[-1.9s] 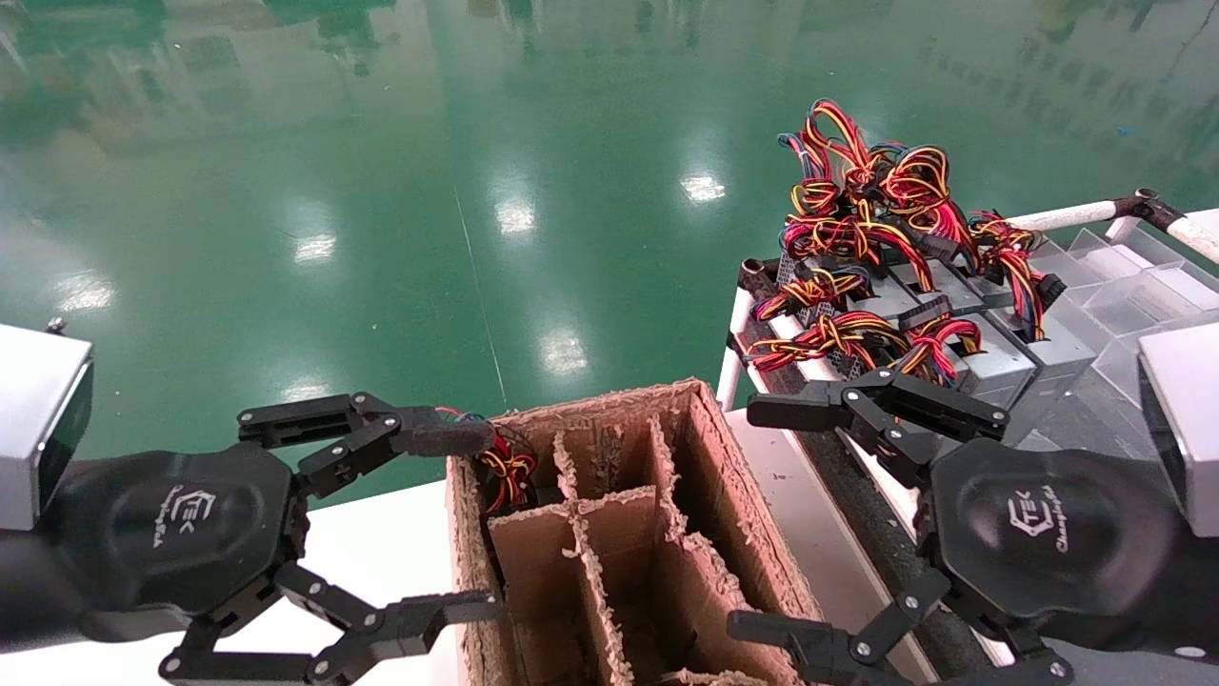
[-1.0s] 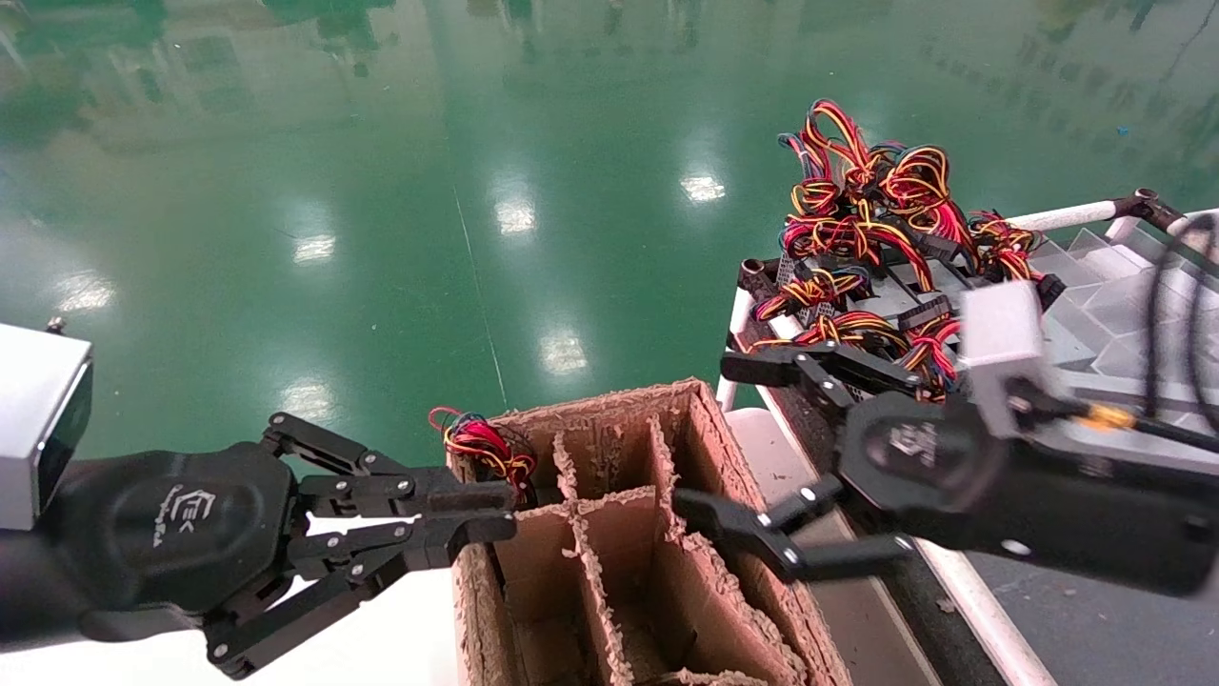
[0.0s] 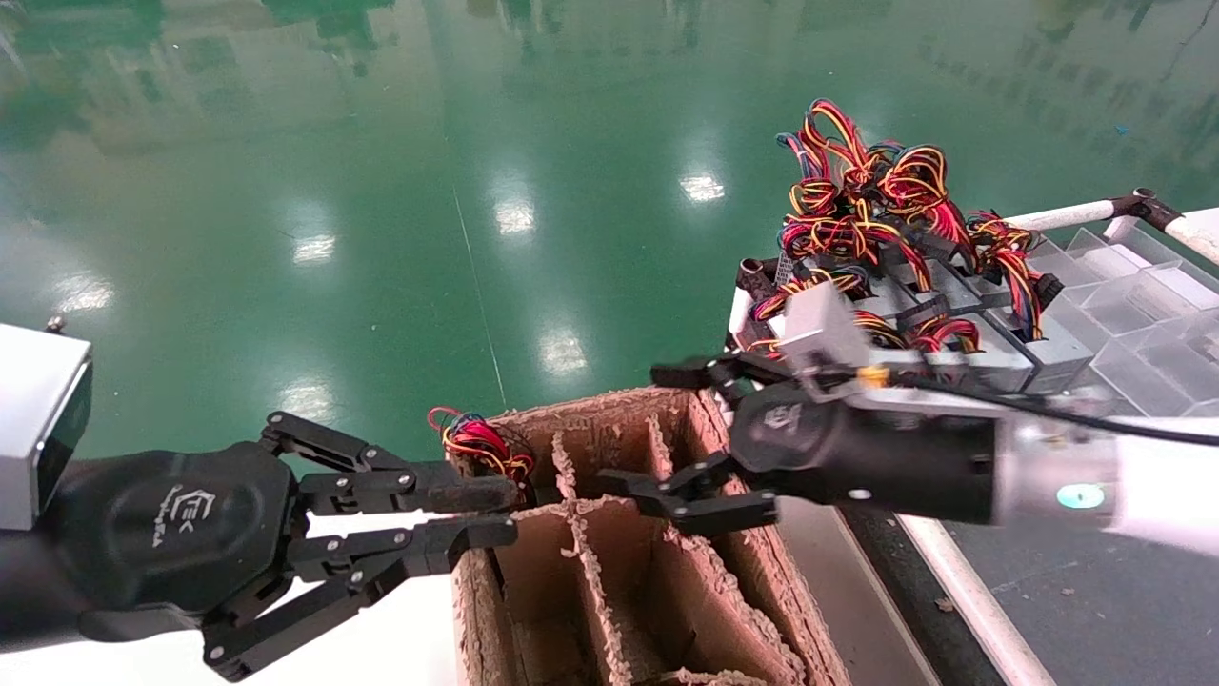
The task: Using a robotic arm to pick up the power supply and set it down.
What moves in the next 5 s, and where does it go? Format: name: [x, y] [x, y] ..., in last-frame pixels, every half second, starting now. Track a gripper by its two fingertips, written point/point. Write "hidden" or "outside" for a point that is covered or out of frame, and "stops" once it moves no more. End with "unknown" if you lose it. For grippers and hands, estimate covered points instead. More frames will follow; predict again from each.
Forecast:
gray power supply with colored cables: [520, 518] [520, 518] [520, 518] [520, 518] [520, 518] [520, 518] [520, 518] [521, 515] [530, 489] [552, 431] [596, 354]
robot's left gripper: [422, 509]/[423, 495] [416, 535]/[420, 472] [396, 577]/[407, 440] [377, 602]/[394, 424] stops
robot's right gripper: [603, 438]/[645, 361] [542, 423]/[591, 360] [513, 436]/[563, 373] [448, 458]/[499, 393] [434, 469]/[483, 404] [438, 468]/[475, 417] [452, 452]/[468, 430] [458, 433]/[465, 425] [472, 388]/[478, 381] [514, 310]/[520, 304] [577, 213]/[585, 207]

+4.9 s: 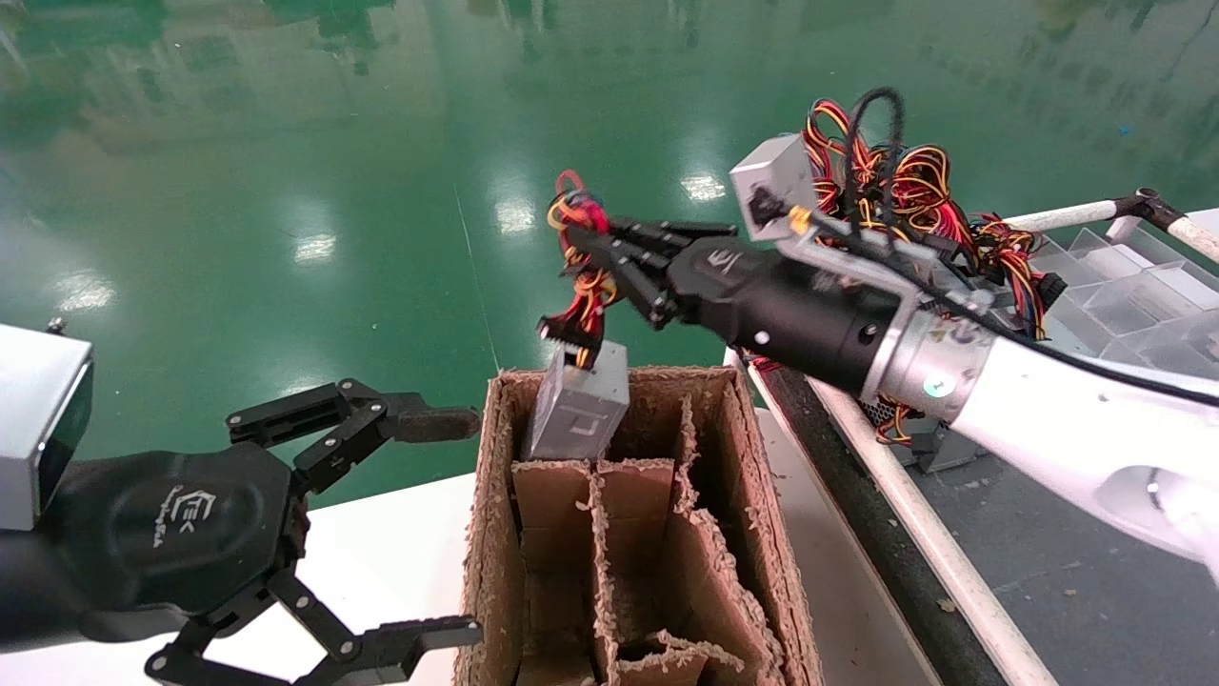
gray power supply with colored cables: [579, 370] [662, 290] [743, 194] hidden hidden hidden [1021, 429] [988, 434] [981, 431] [979, 438] [983, 442]
robot's right gripper: [562, 232]/[570, 226] [648, 133]/[656, 128] outside outside outside outside [1094, 264]/[1102, 261] [1013, 281]/[1020, 278] [993, 261]/[1000, 257] [1012, 247]/[1028, 239] [1041, 194]/[1085, 175]

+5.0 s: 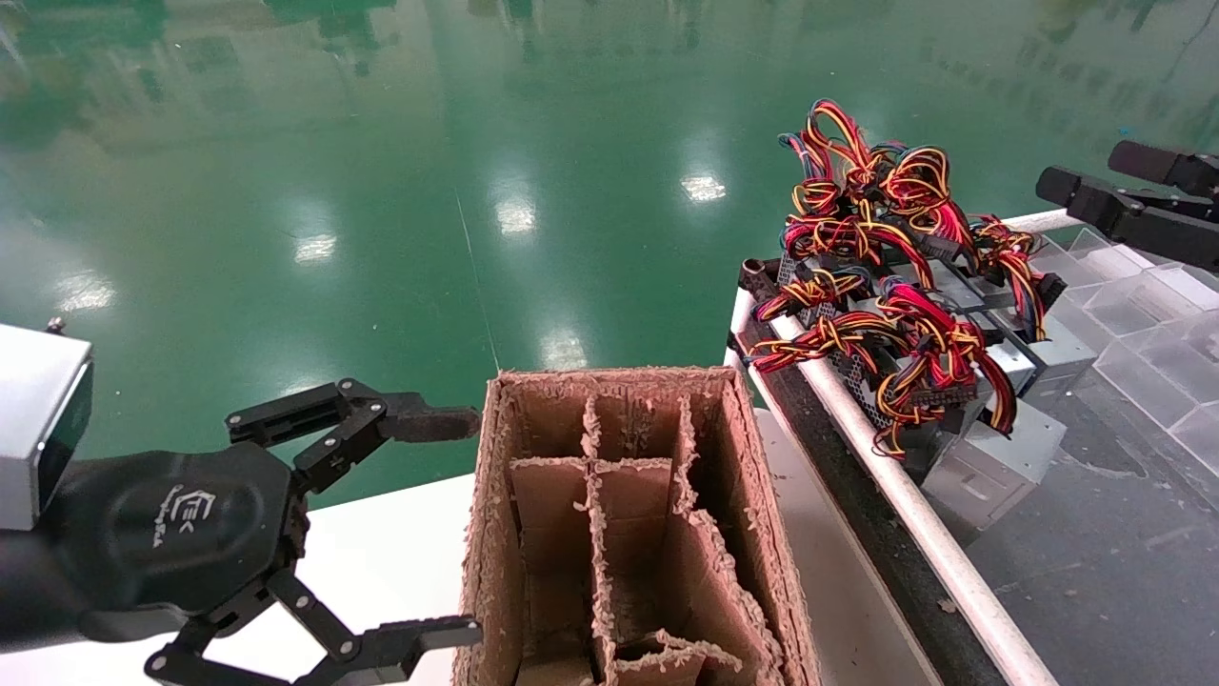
robot's right gripper: [1041, 194]/[1085, 175] [955, 237]/[1010, 194] [866, 314]/[913, 245] [789, 421]/[823, 318] [733, 570]/[750, 415] [723, 611]/[736, 441] [726, 598]/[740, 433] stops

